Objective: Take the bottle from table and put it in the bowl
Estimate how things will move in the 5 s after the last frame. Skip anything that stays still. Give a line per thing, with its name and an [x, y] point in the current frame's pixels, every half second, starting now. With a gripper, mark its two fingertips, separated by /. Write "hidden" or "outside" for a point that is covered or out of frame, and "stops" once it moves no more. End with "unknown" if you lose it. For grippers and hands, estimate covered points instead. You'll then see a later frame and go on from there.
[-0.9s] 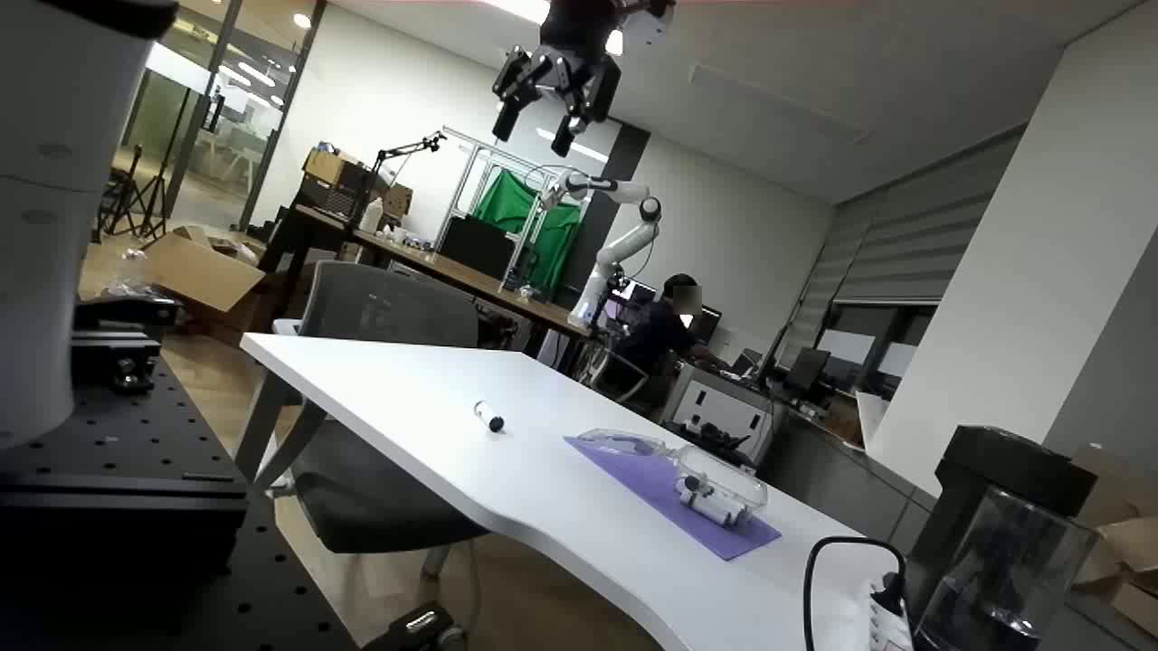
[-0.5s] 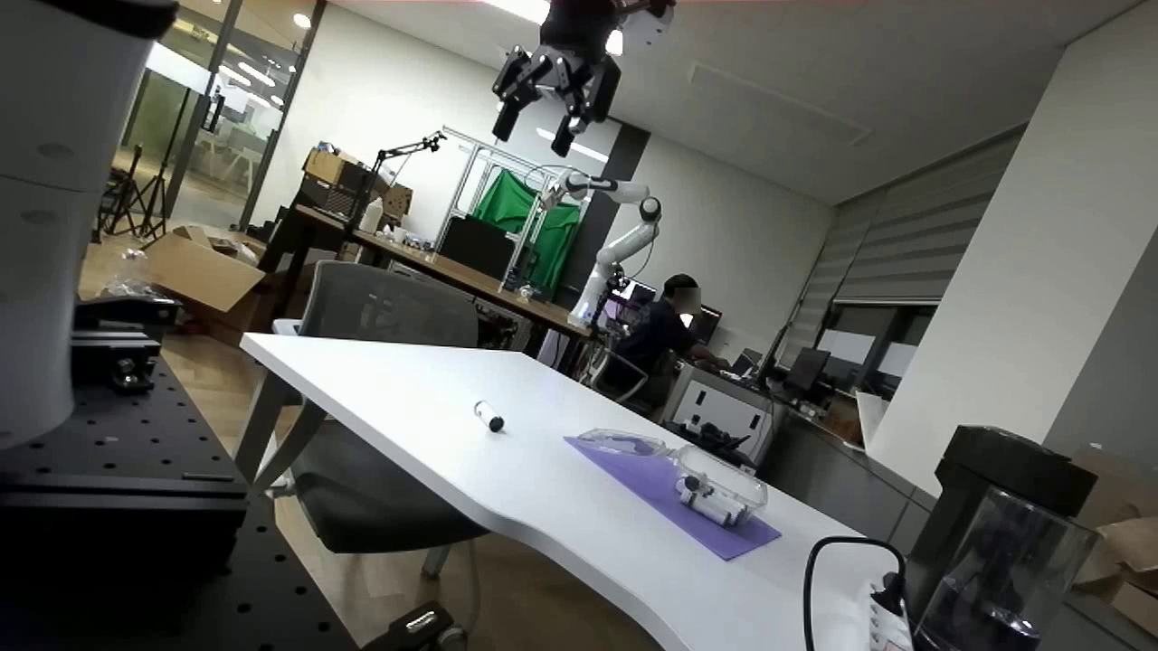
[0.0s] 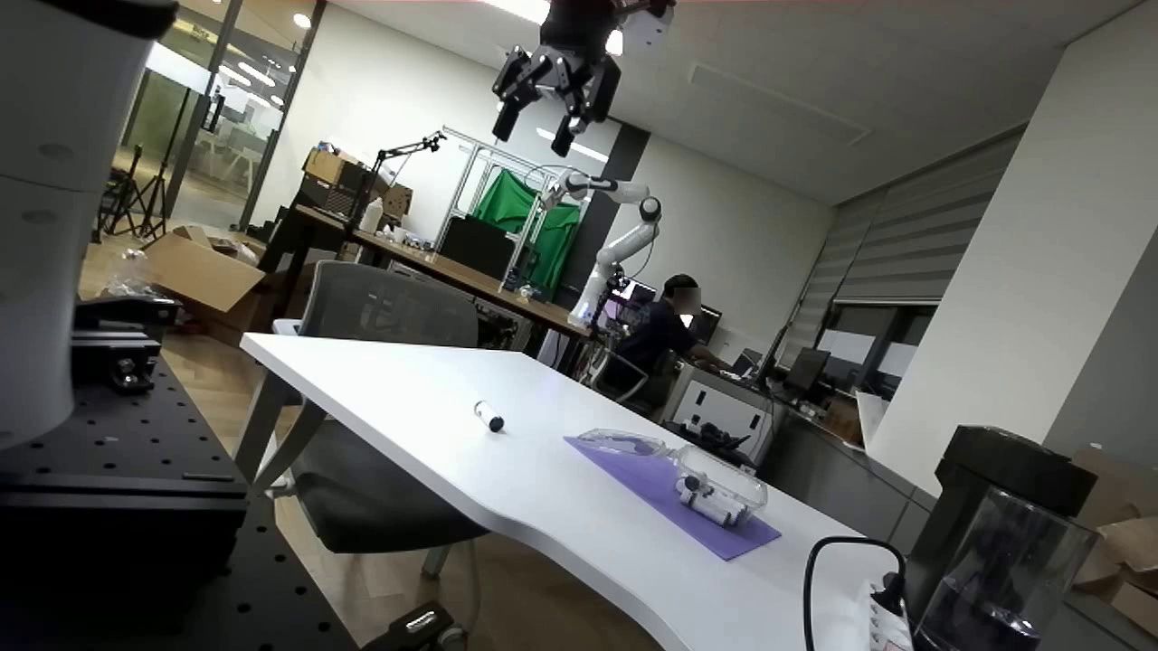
small clear bottle with black cap: [489, 416] [489, 416] [489, 416] [489, 416] [489, 416] [489, 416] [490, 416] [493, 417] [495, 418] [544, 392] [608, 358]
gripper: [558, 155]/[503, 140] [555, 220]/[492, 190] [551, 318]/[493, 286] [551, 334]/[497, 303] [559, 338]/[505, 313] [567, 372]/[519, 362] [542, 401]/[500, 396] [523, 415]/[483, 412] [508, 421]/[485, 421] [516, 415]/[505, 416] [611, 356]/[600, 358]

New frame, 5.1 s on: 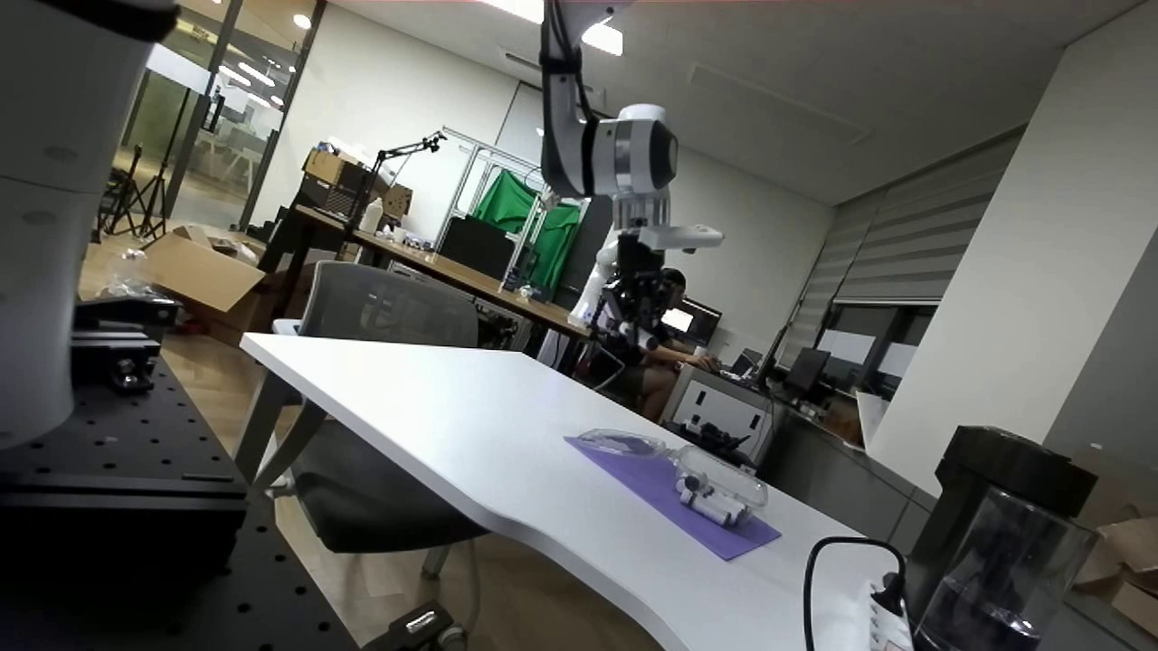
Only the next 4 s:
small clear bottle with black cap: [642, 340] [695, 330] [695, 343] [735, 383] [749, 429] [742, 459] [739, 480] [732, 481] [727, 474]
gripper: [643, 341]/[632, 343] [696, 330]/[684, 332] [693, 333]/[681, 334] [748, 381]/[735, 384] [755, 425]/[742, 428] [746, 455]/[733, 458] [750, 478]/[734, 478] [740, 481]/[725, 477] [739, 477]/[718, 468]

